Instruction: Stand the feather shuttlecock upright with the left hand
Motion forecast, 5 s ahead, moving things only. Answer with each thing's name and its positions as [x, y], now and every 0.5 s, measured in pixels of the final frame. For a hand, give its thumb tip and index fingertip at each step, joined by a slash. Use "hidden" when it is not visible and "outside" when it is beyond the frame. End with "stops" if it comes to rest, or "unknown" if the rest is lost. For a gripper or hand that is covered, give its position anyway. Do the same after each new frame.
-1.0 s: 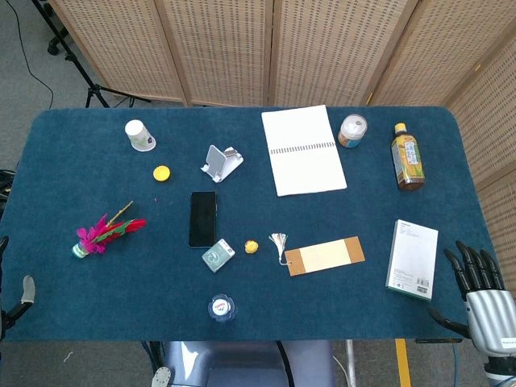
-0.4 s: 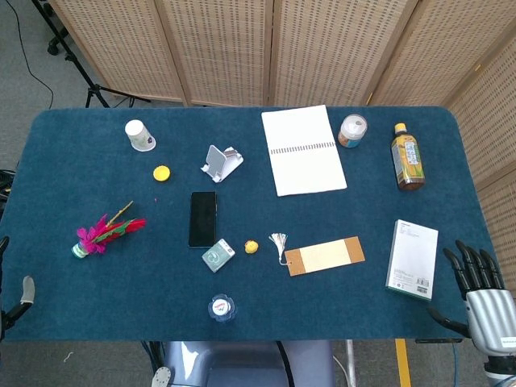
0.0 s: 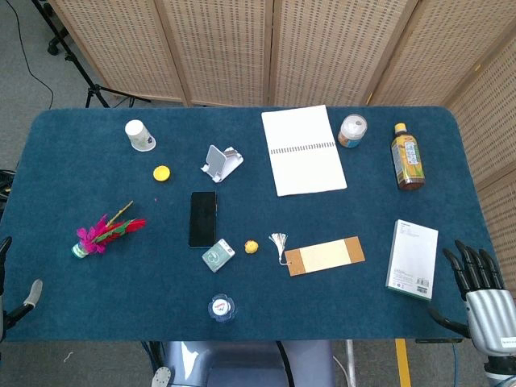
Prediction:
left robot hand: [39, 281]/[10, 239] [44, 285]/[13, 238] [46, 285]/[27, 242] [55, 273]/[54, 251] [67, 250]/[68, 231] [75, 233]/[75, 216] [85, 225]/[84, 209] [99, 224]/[97, 210] [104, 225]/[102, 212] [105, 226]/[105, 213] [106, 224]/[106, 215]
right robot hand: [429, 310]/[444, 250] [429, 309]/[445, 250] [430, 309]/[446, 250] [432, 307]/[448, 248] [432, 306]/[450, 246] [433, 305]/[452, 245] [436, 302]/[455, 242] [438, 300]/[457, 240] stops

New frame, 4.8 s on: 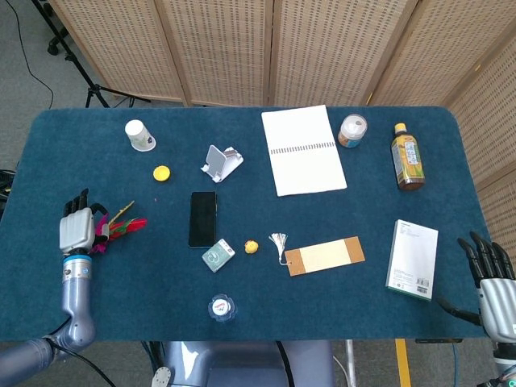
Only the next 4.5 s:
colorful feather shuttlecock: [105, 233] [105, 233] [105, 233] [103, 231] [105, 224] [119, 203] [110, 217] [113, 213] [115, 212] [121, 208]
left robot hand: [106, 225]/[106, 214] [105, 223]/[106, 216] [103, 222]/[106, 218] [102, 219]/[106, 218] [102, 215]/[107, 215] [106, 205]/[111, 203] [100, 212]/[106, 210] [100, 210]/[106, 210] [100, 213]/[105, 210] [103, 214]/[84, 167]

